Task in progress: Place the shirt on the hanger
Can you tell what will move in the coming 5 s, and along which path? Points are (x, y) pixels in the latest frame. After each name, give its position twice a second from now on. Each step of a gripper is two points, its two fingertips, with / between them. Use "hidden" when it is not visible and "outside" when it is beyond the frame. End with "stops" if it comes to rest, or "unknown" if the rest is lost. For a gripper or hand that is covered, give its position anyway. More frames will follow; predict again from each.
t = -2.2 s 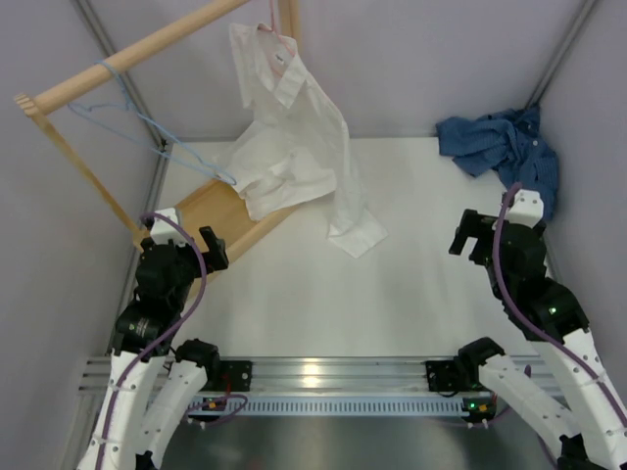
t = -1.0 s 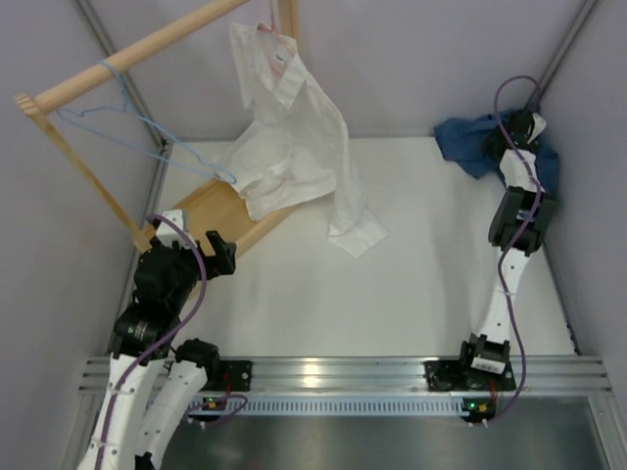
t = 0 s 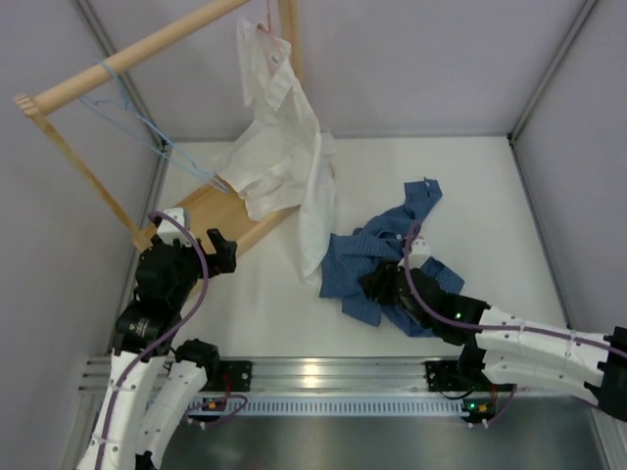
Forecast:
blue checked shirt: (386, 266) (384, 273) (385, 273) (378, 251) (353, 299) (353, 302) (353, 302) (358, 297) (366, 291) (376, 264) (400, 247)
robot's left gripper: (199, 244)/(235, 242) (197, 244)/(232, 241) (204, 244)/(238, 242) (214, 245)/(247, 245) (208, 242)/(238, 239) (228, 253)/(257, 250) (245, 258)/(270, 258) (256, 253)/(278, 259) (320, 278)/(341, 296) (344, 275)/(344, 275) (375, 202)/(375, 202)
robot's right gripper: (362, 277)/(374, 278) (403, 253)/(436, 257) (391, 268)/(411, 271) (386, 231)/(386, 231) (329, 370)/(347, 342) (351, 324)/(377, 309) (362, 335)/(372, 329) (360, 283)/(360, 283) (398, 293)/(398, 293) (409, 286)/(409, 286) (486, 146)/(486, 146)

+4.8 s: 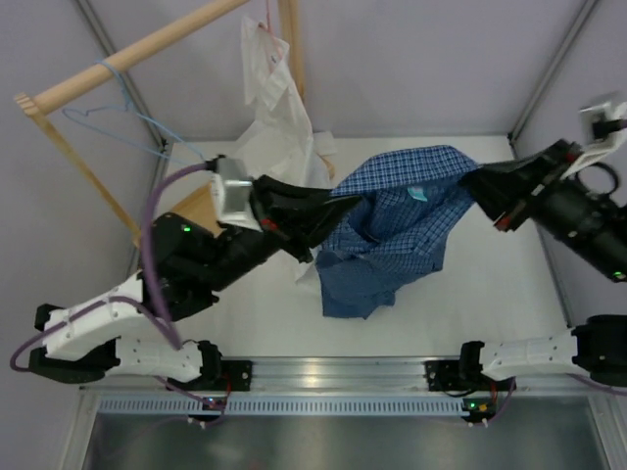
blue checked shirt: (388, 225) (414, 280) (395, 298) (385, 308) (383, 309) (383, 305) (382, 301) (379, 296) (365, 288) (365, 298) (365, 302)
robot's left gripper: (362, 193)/(362, 193) (425, 234)/(425, 234) (357, 229)/(357, 229) (358, 256)/(358, 256) (356, 258)/(361, 261) (312, 287)/(337, 300) (331, 329)/(331, 330) (282, 256)/(282, 256) (256, 247)/(256, 247) (286, 266)/(320, 268) (345, 269)/(366, 274)
robot's right gripper: (456, 174)/(456, 174) (447, 197)/(447, 197) (436, 245)/(436, 245) (389, 254)/(408, 239) (380, 233)/(380, 233) (413, 223)/(413, 223) (414, 227)/(414, 227) (408, 226)/(408, 226) (398, 223)/(398, 223) (385, 233)/(385, 233) (381, 236)/(381, 236)

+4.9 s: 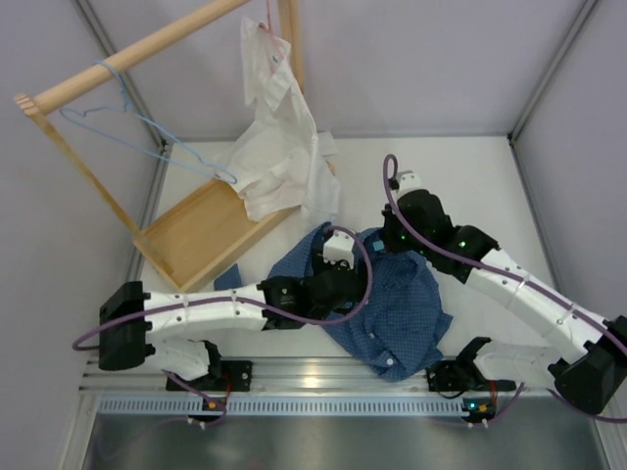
light blue wire hanger: (141, 130) (141, 130) (141, 130) (141, 130) (141, 130) (141, 130) (138, 126) (145, 123) (133, 112) (138, 109) (181, 114)
robot's left gripper: (340, 268)/(368, 276) (346, 261)/(365, 264) (347, 258)/(347, 258) (314, 276)/(314, 276) (305, 283)/(305, 283) (307, 289)/(307, 289) (310, 300)/(310, 300) (311, 296)/(311, 296) (306, 295)/(306, 295) (304, 295)/(304, 295) (301, 294)/(301, 294)
robot's right gripper: (382, 236)/(382, 236) (379, 235)/(379, 235) (372, 239)/(373, 239) (316, 233)/(332, 215) (224, 187)/(240, 165) (193, 175)/(201, 161) (190, 155)/(192, 152) (187, 159)/(187, 159) (179, 166)/(179, 166) (189, 147)/(189, 147) (228, 155)/(228, 155)

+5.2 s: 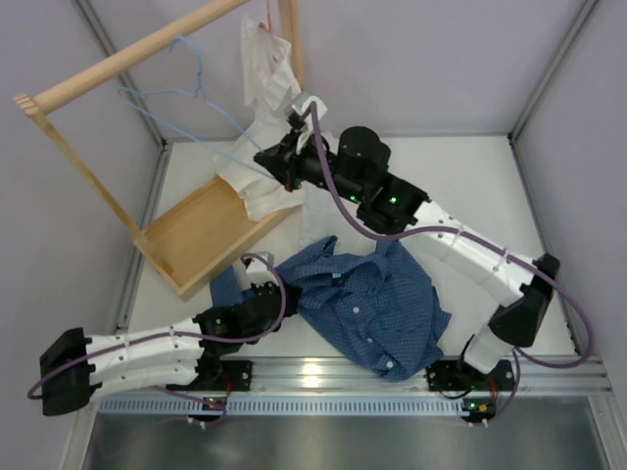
blue checked shirt: (359, 305) (361, 303) (358, 302) (356, 302) (354, 301) (351, 301) (348, 298) (344, 295) (341, 291) (344, 293) (343, 302)
light blue wire hanger: (198, 116) (360, 172) (378, 217) (377, 253) (375, 272) (363, 265) (357, 261) (353, 258) (349, 255) (352, 261) (349, 273)
robot's left gripper: (300, 288)/(300, 288) (300, 269)/(300, 269) (308, 247)/(308, 247) (320, 254)/(320, 254) (330, 264)/(330, 264) (330, 267)/(330, 267) (335, 281)/(335, 281) (333, 265)/(333, 265) (340, 244)/(357, 268) (306, 198)/(325, 247) (365, 251)/(363, 277)
robot's right gripper: (255, 158)/(255, 158) (400, 219)/(400, 219) (444, 304)/(444, 304) (433, 308)/(433, 308) (418, 295)/(418, 295) (403, 284)/(403, 284) (385, 294)/(385, 294) (372, 293)/(372, 293) (377, 284)/(377, 284) (386, 291)/(386, 291) (392, 305)/(392, 305)

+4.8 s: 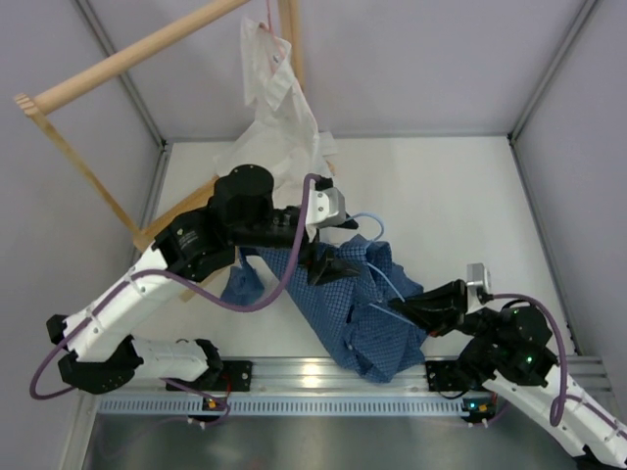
blue checked shirt: (345, 300) (341, 304) (340, 306) (338, 306) (336, 305) (331, 308) (326, 314) stops
light blue wire hanger: (350, 269) (348, 279) (345, 283) (343, 284) (339, 282) (329, 270) (316, 291) (314, 300) (315, 297) (314, 292) (308, 277)
robot's left gripper: (359, 227)/(362, 272) (364, 261)/(361, 277) (363, 273)/(361, 277) (359, 278)/(358, 283) (359, 275)/(358, 275) (330, 254)/(331, 255) (313, 275)/(313, 276) (309, 289)/(309, 289) (307, 284)/(307, 285) (310, 281)/(311, 282) (304, 267)/(304, 267)
robot's right gripper: (389, 301)/(389, 301) (393, 309)/(393, 309) (390, 314)/(390, 314) (386, 315)/(386, 315) (389, 323)/(394, 280) (424, 267)/(447, 261) (379, 281)/(392, 279) (358, 305)/(364, 300) (357, 313)/(360, 310) (357, 310)/(358, 309) (368, 286)/(368, 286)

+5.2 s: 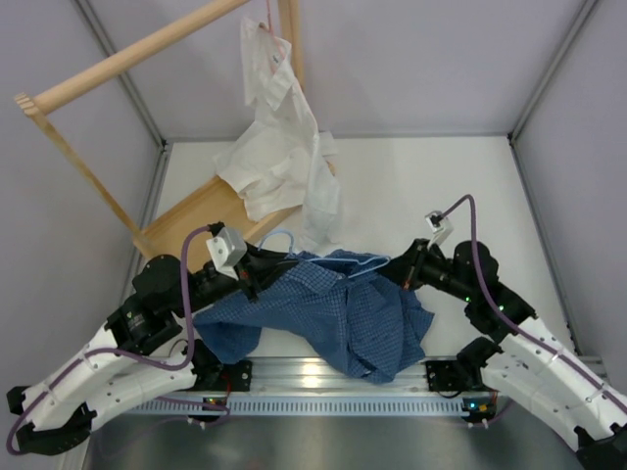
blue checked shirt: (326, 310) (327, 299) (332, 287) (346, 280) (351, 291) (346, 311) (348, 315) (350, 309) (358, 290) (364, 291) (364, 288)
light blue wire hanger: (305, 271) (299, 254) (309, 235) (334, 224) (352, 244) (367, 285) (371, 294) (381, 286) (402, 267) stops
robot's left gripper: (298, 257)/(298, 258) (284, 246)/(284, 247) (302, 220)/(302, 220) (329, 196)/(329, 196) (338, 216)/(338, 216) (370, 271)/(370, 272) (375, 282)/(375, 283) (364, 240)/(372, 280) (244, 227)/(275, 240) (280, 247)/(312, 258) (255, 231)/(255, 231)
robot's right gripper: (377, 267)/(377, 267) (380, 237)/(380, 237) (382, 234)/(382, 234) (374, 269)/(374, 269) (407, 313)/(418, 286) (401, 287)/(407, 259) (370, 266)/(369, 250) (371, 249)/(371, 249) (406, 217)/(406, 217) (406, 215)/(406, 215) (430, 223)/(430, 223)

